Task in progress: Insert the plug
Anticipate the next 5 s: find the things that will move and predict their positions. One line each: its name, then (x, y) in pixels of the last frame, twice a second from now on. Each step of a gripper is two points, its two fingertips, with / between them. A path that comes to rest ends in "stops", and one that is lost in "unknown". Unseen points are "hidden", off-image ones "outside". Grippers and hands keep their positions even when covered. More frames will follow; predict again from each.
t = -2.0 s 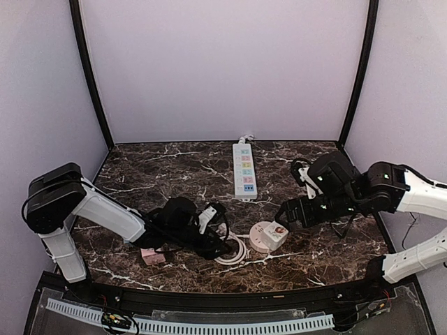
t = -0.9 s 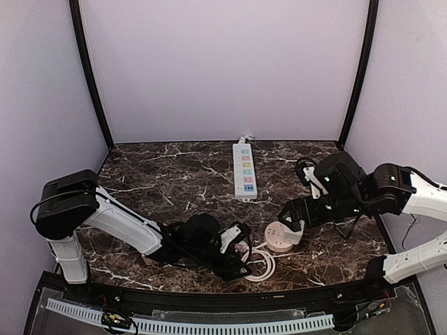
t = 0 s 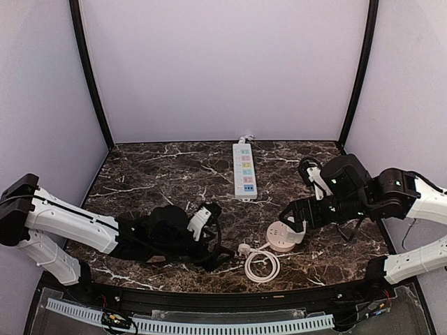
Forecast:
pink cube socket adapter: (153, 252) (153, 252) (153, 252) (153, 252) (153, 252) (158, 253) (168, 255) (193, 257) (221, 259) (228, 264) (229, 268)
robot's left gripper: (215, 237)/(233, 255) (173, 232)/(198, 246) (140, 232)/(167, 244) (133, 240)/(161, 250) (143, 245)/(168, 250) (152, 248)/(173, 254) (160, 251)/(176, 258) (193, 247)/(204, 258) (222, 252)/(226, 267) (233, 258)/(229, 276) (234, 261)/(229, 279)
robot's right gripper: (280, 217)/(307, 210) (277, 222)/(303, 214) (273, 223)/(299, 214) (275, 224)/(300, 215) (274, 226)/(299, 217) (275, 225)/(300, 217) (275, 226)/(299, 216) (266, 239)/(279, 221) (254, 272)/(258, 247) (239, 282)/(241, 256) (237, 279)/(238, 262)

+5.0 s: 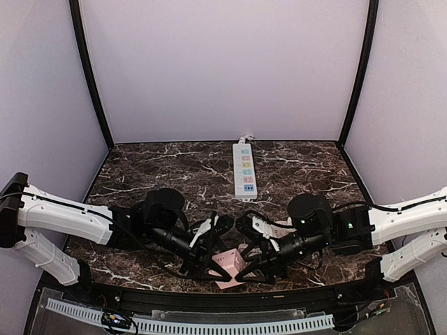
pink cube socket adapter: (229, 268) (230, 269) (230, 267) (238, 248) (246, 239) (247, 239) (246, 238) (245, 236) (236, 236) (227, 237) (226, 239)
robot's left gripper: (234, 261)/(230, 279) (236, 261)/(232, 278) (240, 240)/(236, 270) (219, 222)/(223, 257) (218, 215)/(224, 254) (235, 223)/(239, 258) (239, 224)/(242, 251) (239, 226)/(242, 248) (232, 231)/(234, 254) (220, 229)/(218, 251) (222, 230)/(213, 249)
robot's right gripper: (237, 279)/(238, 262) (238, 278)/(239, 262) (238, 277)/(240, 261) (243, 257)/(250, 244) (249, 245)/(259, 237) (249, 245)/(259, 237) (248, 243)/(259, 237) (248, 242)/(259, 235) (264, 227)/(277, 209) (254, 227)/(266, 192) (259, 257)/(253, 212)

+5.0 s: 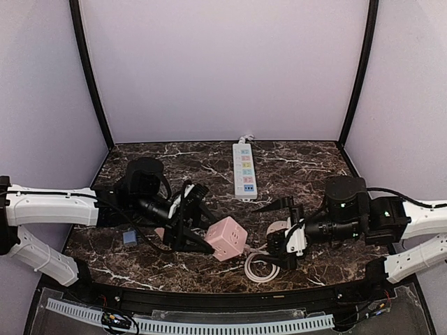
pink cube socket adapter: (226, 239) (233, 247) (234, 253) (233, 255) (233, 257) (231, 257) (232, 259) (234, 255) (238, 237) (239, 234) (241, 232)
robot's left gripper: (222, 232)/(213, 250) (229, 240)/(217, 254) (230, 247)/(218, 258) (229, 248)/(217, 259) (229, 250)/(217, 261) (228, 251)/(216, 262) (229, 252)/(216, 262) (230, 232)/(217, 256) (201, 206)/(212, 229) (176, 200)/(197, 216) (161, 202)/(185, 214)
robot's right gripper: (258, 259)/(252, 214) (250, 269)/(238, 226) (243, 276)/(226, 236) (238, 276)/(222, 243) (237, 276)/(222, 247) (237, 276)/(221, 245) (235, 273)/(223, 248) (239, 270)/(228, 246) (241, 252)/(237, 225) (241, 243)/(239, 218) (238, 240)/(239, 219)

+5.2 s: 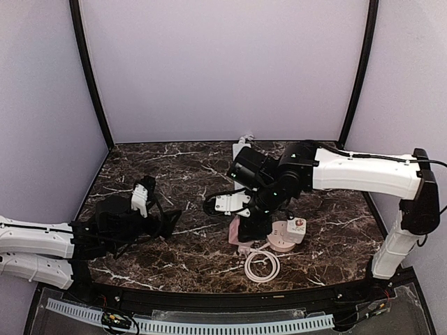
pink cube socket adapter: (242, 230) (252, 225) (265, 217) (273, 219) (275, 221) (276, 222) (277, 225) (276, 226) (276, 225) (276, 223) (276, 219)
robot's right gripper: (241, 240)/(243, 220) (249, 232)/(251, 214) (262, 222)/(265, 205) (271, 225)/(274, 209) (273, 227)/(276, 211) (272, 227)/(275, 211) (274, 230)/(277, 214) (273, 231)/(276, 216) (272, 230)/(277, 215) (274, 228)/(278, 212) (273, 224)/(277, 209)

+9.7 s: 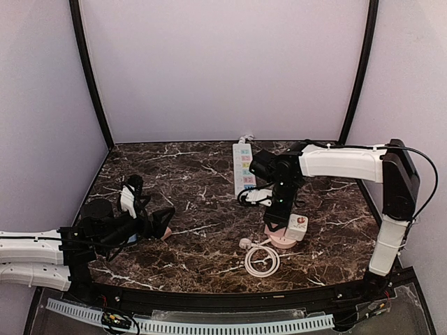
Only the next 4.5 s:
pink cube socket adapter: (277, 223) (277, 223) (277, 223) (277, 223) (278, 222) (303, 215) hidden hidden (331, 208) (331, 208)
round pink power socket: (283, 234) (283, 234) (283, 234) (283, 234) (284, 234) (306, 228) (321, 225) (334, 221) stops
coiled white cord with plug: (261, 259) (261, 259) (261, 259) (261, 259) (261, 258) (279, 247) (294, 239) (306, 233) stops
white cube adapter with picture: (297, 228) (297, 228) (297, 228) (297, 228) (297, 228) hidden hidden hidden (346, 217) (346, 217)
robot's left gripper: (150, 197)/(174, 209) (151, 198)/(174, 210) (149, 198)/(173, 210) (138, 197)/(162, 207) stops
robot's right gripper: (273, 229)/(278, 215) (267, 229)/(276, 204) (246, 228)/(255, 199) (221, 244)/(238, 219) (230, 250)/(252, 231) (258, 239)/(283, 228) (286, 225)/(313, 221) (293, 222)/(320, 220) (266, 201)/(293, 198) (236, 181)/(263, 180)

